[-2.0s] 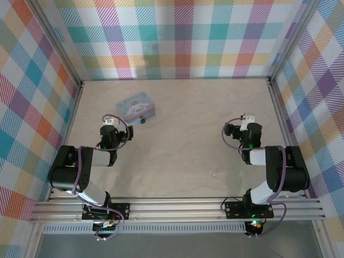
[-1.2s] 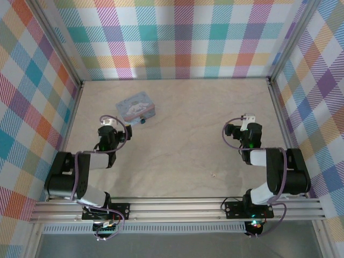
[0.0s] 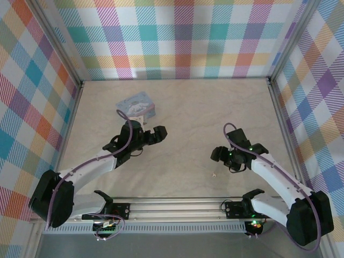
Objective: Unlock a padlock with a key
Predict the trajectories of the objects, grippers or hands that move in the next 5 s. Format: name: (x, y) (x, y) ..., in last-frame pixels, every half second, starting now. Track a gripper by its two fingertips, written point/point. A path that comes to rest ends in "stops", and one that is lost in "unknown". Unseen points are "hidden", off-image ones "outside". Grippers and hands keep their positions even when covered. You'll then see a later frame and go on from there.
small silver key: (214, 175) (214, 175) (214, 175) hidden hidden hidden hidden (182, 129) (176, 126) stops
robot's left gripper: (151, 132)/(165, 129) (160, 134)/(174, 132) (159, 134)/(174, 132) (159, 134)/(174, 132) (159, 133)/(174, 131) (157, 132)/(172, 130) (166, 127)/(177, 123) (178, 126)/(180, 114) (181, 127)/(179, 115) (181, 123)/(179, 116) (180, 122)/(180, 118)
robot's right gripper: (214, 156)/(227, 162) (209, 169)/(219, 174) (210, 172)/(218, 176) (213, 174)/(217, 176) (214, 174)/(216, 175) (211, 170)/(212, 170) (194, 141)/(194, 141) (182, 128)/(182, 127) (175, 125)/(175, 125) stops

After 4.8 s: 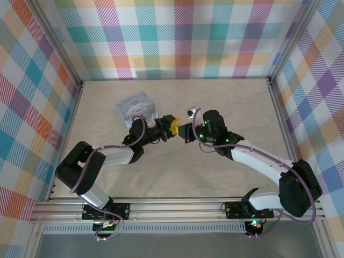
small silver key: (176, 126) (177, 127) (177, 125) (176, 122) (178, 123) (179, 123) (179, 122) (178, 122) (178, 122) (187, 126) (197, 132)
robot's left gripper: (180, 122)/(179, 117) (180, 121)/(180, 120) (180, 121)/(180, 121) (178, 114)/(178, 114) (182, 112)/(182, 112) (182, 111)/(182, 111) (182, 111)/(182, 110) (182, 110)/(182, 110) (181, 111)/(181, 111) (168, 111)/(175, 109) (150, 105)/(165, 103)
robot's right gripper: (176, 127)/(177, 127) (178, 127)/(178, 127) (179, 129)/(179, 129) (185, 127)/(189, 124) (181, 124)/(184, 121) (179, 124)/(182, 122) (179, 122)/(181, 121) (179, 120)/(180, 120) (180, 121)/(180, 121) (190, 126)/(190, 126) (201, 134)/(202, 134)

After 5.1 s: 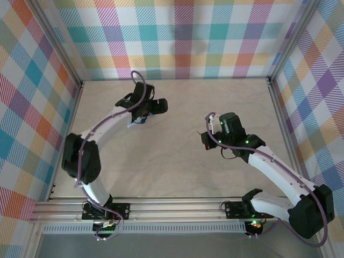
light blue box with cartoon lid: (136, 109) (136, 109) (136, 109) (143, 111) (163, 117) (175, 127) stops
small silver key: (199, 133) (202, 133) (204, 133) (209, 131) (215, 129) (218, 127) (213, 127) (198, 126) (183, 124) stops
robot's left gripper: (148, 106)/(164, 105) (150, 101)/(165, 103) (151, 104)/(165, 107) (156, 110)/(171, 113) (168, 123)/(183, 129) (184, 134)/(198, 140) (182, 133)/(197, 139) (157, 132)/(171, 132) (161, 136)/(171, 137) (164, 138)/(173, 139) (166, 139)/(174, 140)
robot's right gripper: (202, 134)/(202, 134) (203, 135)/(203, 135) (204, 136)/(204, 136) (211, 132)/(212, 132) (218, 131)/(218, 131) (222, 129)/(222, 129) (215, 130)/(216, 130) (196, 130)/(196, 130) (184, 125)/(185, 125) (182, 127)/(182, 127) (182, 127)/(182, 127)

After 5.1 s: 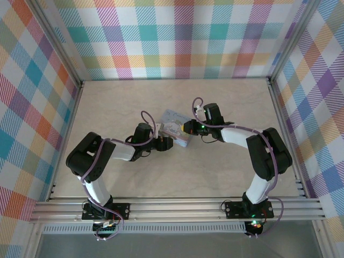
small silver key: (181, 125) (181, 125) (181, 125) (181, 125) (182, 129) (186, 139) (187, 147) (186, 148) (185, 147) stops
robot's left gripper: (167, 138)/(174, 140) (171, 139)/(177, 141) (172, 139)/(178, 141) (173, 139)/(176, 140) (176, 141)/(179, 140) (178, 139)/(180, 138) stops
robot's right gripper: (182, 127)/(182, 127) (182, 127)/(182, 127) (182, 127)/(182, 127) (182, 127)/(182, 127) (184, 128)/(184, 128) (187, 140)/(188, 140) (189, 148)/(189, 147) (187, 148)/(187, 148) (186, 147)/(186, 146) stops

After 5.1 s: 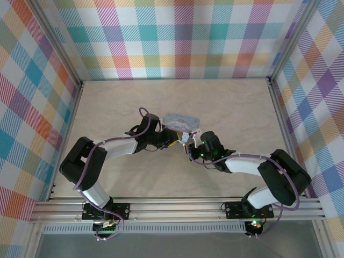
small silver key: (184, 146) (183, 144) (182, 143) (181, 142) (180, 141) (180, 140) (182, 142) (183, 144) (183, 147) (182, 148) (180, 148)
robot's left gripper: (178, 139)/(180, 138) (178, 139)/(180, 138) (177, 139)/(179, 138) (177, 138)/(179, 137) (177, 137)/(179, 135) (176, 136)/(178, 134) (180, 141)/(182, 140) (180, 143)/(185, 140) (172, 144)/(180, 139) (168, 146)/(173, 140) (172, 147)/(176, 141)
robot's right gripper: (185, 145)/(185, 145) (184, 144)/(184, 143) (183, 143)/(183, 143) (182, 140)/(182, 140) (181, 138)/(181, 138) (180, 138)/(180, 138) (183, 143)/(184, 143) (184, 145)/(185, 145) (184, 147)/(184, 147) (182, 147)/(183, 147) (180, 148)/(181, 148)

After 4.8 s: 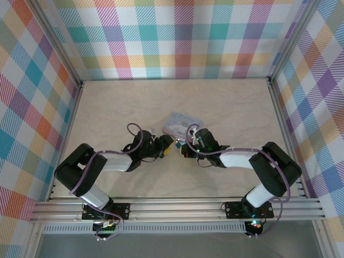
robot's left gripper: (171, 146)/(175, 140) (176, 148)/(179, 143) (179, 145)/(180, 142) stops
robot's right gripper: (181, 148)/(181, 148) (180, 147)/(180, 147) (179, 147)/(180, 147) (179, 146)/(181, 147) (183, 141)/(190, 143) (189, 132)/(206, 131) (193, 130)/(212, 126) (187, 142)/(202, 126) (182, 154)/(189, 135) (180, 155)/(185, 140) (180, 152)/(183, 143)

